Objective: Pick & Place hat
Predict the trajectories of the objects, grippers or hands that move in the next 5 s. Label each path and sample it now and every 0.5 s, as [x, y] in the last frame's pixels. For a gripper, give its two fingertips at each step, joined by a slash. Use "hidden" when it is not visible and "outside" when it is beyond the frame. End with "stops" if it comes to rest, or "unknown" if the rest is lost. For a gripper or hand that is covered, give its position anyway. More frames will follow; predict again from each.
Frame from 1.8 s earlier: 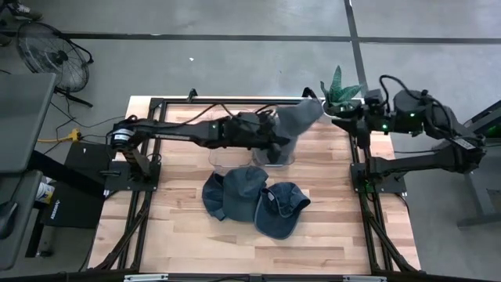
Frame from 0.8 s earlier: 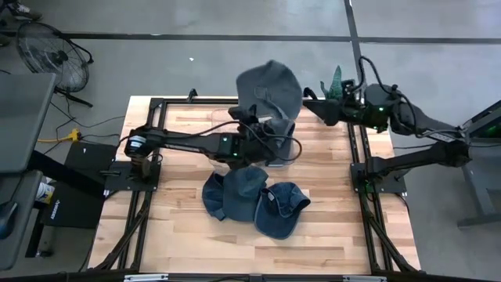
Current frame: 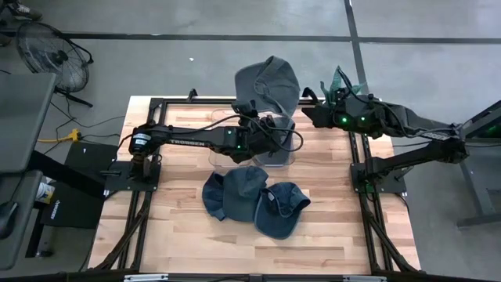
gray baseball cap: [268, 86] [268, 87] [268, 87] [268, 87] [269, 87] [270, 87] [270, 86] [274, 87] [281, 93] [283, 106] [278, 122]
robot's left gripper: [253, 100]/[253, 100] [254, 101]/[254, 101] [254, 101]/[254, 101] [254, 101]/[254, 101] [255, 101]/[255, 101] [256, 102]/[256, 102] [257, 102]/[257, 103] [260, 105]/[261, 107] [260, 105]/[264, 118] [245, 94]/[252, 108] [232, 90]/[239, 102]
robot's right gripper: [302, 110]/[307, 111] [293, 111]/[299, 112] [291, 101]/[297, 103] [290, 104]/[296, 105] [291, 100]/[298, 101] [282, 99]/[288, 99] [286, 97]/[286, 97] [286, 97]/[286, 97] [290, 91]/[290, 91] [289, 102]/[289, 102] [287, 119]/[287, 119]

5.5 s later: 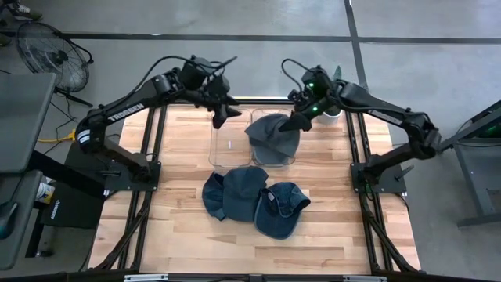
gray baseball cap: [273, 135] [269, 138] [269, 131] [270, 128] [270, 125] [271, 123] [274, 133] [274, 141] [271, 140] stops
robot's left gripper: [238, 103]/[240, 112] [224, 111]/[225, 118] [217, 114]/[218, 122] stops
robot's right gripper: [279, 130]/[279, 130] [272, 134]/[272, 134] [272, 129]/[272, 129] [280, 118]/[280, 118] [283, 114]/[283, 114] [276, 113]/[276, 113] [271, 126]/[271, 126] [272, 134]/[272, 134] [273, 136]/[273, 136] [273, 138]/[273, 138] [272, 129]/[272, 129]

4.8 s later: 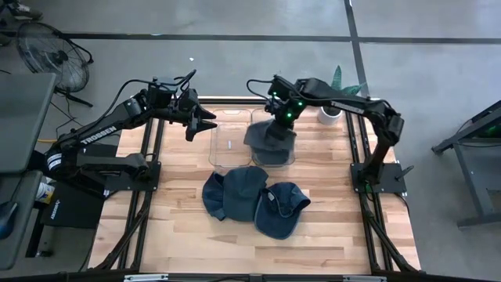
robot's right gripper: [271, 135]/[271, 135] [274, 122]/[274, 122] [273, 129]/[273, 129] [272, 133]/[272, 133] [272, 137]/[272, 137] [274, 140]/[276, 135] [273, 133]/[275, 124] [267, 122]/[271, 113] [268, 133]/[272, 123] [283, 150]/[289, 140] [300, 168]/[308, 162]

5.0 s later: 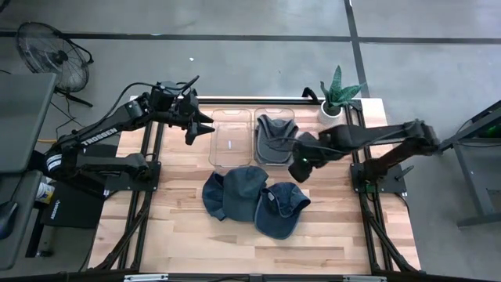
navy blue baseball cap: [280, 210] [280, 210] [280, 210] [280, 210] [280, 210] [279, 211] [279, 211] [279, 211] [284, 209] [290, 205] [286, 187]
robot's left gripper: [213, 121]/[215, 129] [211, 130]/[212, 137] [205, 135]/[204, 142] stops
robot's right gripper: [300, 168]/[308, 162] [303, 186]/[312, 182] [298, 191]/[307, 189] [295, 191]/[304, 189] [291, 192]/[300, 190] [285, 198]/[294, 196] [287, 198]/[292, 196] [291, 198]/[291, 198] [294, 197]/[294, 197] [299, 194]/[299, 194] [298, 184]/[298, 184]

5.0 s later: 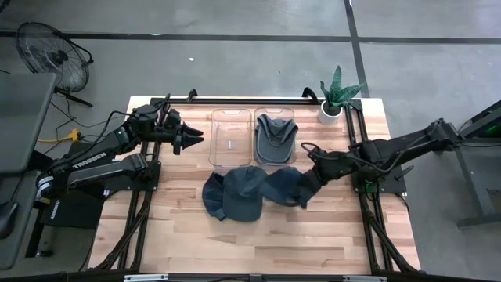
navy blue baseball cap: [286, 187] [276, 177] [267, 157] [257, 138] [249, 128] [242, 119] [239, 115] [235, 116] [233, 115] [231, 115] [228, 113]
robot's left gripper: [203, 134]/[204, 139] [206, 131]/[207, 137] [213, 128]/[211, 135] [218, 121]/[217, 131] [218, 120]/[217, 130] [218, 120]/[217, 131] [220, 120]/[219, 130] [221, 123]/[221, 128] [221, 127]/[221, 127] [220, 124]/[220, 125] [216, 118]/[216, 118]
robot's right gripper: [298, 184]/[298, 184] [290, 174]/[290, 174] [287, 146]/[287, 146] [271, 134]/[271, 134] [263, 122]/[263, 122] [258, 117]/[258, 116] [255, 114]/[255, 114] [250, 115]/[250, 115] [250, 111]/[251, 109] [253, 103]/[256, 99] [260, 109]/[261, 107]

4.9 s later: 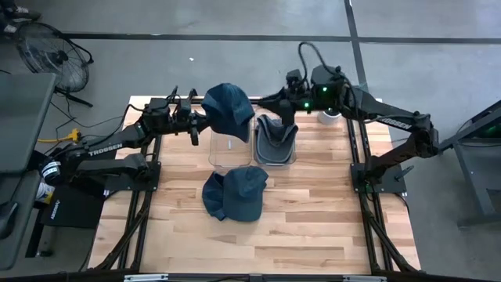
navy blue baseball cap: [229, 111] [226, 119] [225, 128] [230, 130] [233, 134] [232, 136] [231, 138] stops
robot's left gripper: [217, 119]/[217, 119] [212, 127]/[213, 127] [210, 135]/[210, 135] [214, 138]/[214, 138] [216, 139]/[216, 139] [216, 139]/[217, 139] [214, 138]/[219, 138] [211, 131]/[216, 132] [204, 125]/[209, 126] [208, 147]/[208, 147] [209, 168]/[209, 168]
robot's right gripper: [260, 104]/[261, 100] [270, 122]/[270, 121] [284, 132]/[284, 132] [286, 134]/[286, 134] [291, 136]/[291, 136] [291, 136]/[291, 136] [291, 137]/[291, 137] [292, 138]/[292, 138] [295, 138]/[295, 138] [299, 138]/[299, 138] [303, 137]/[303, 137]

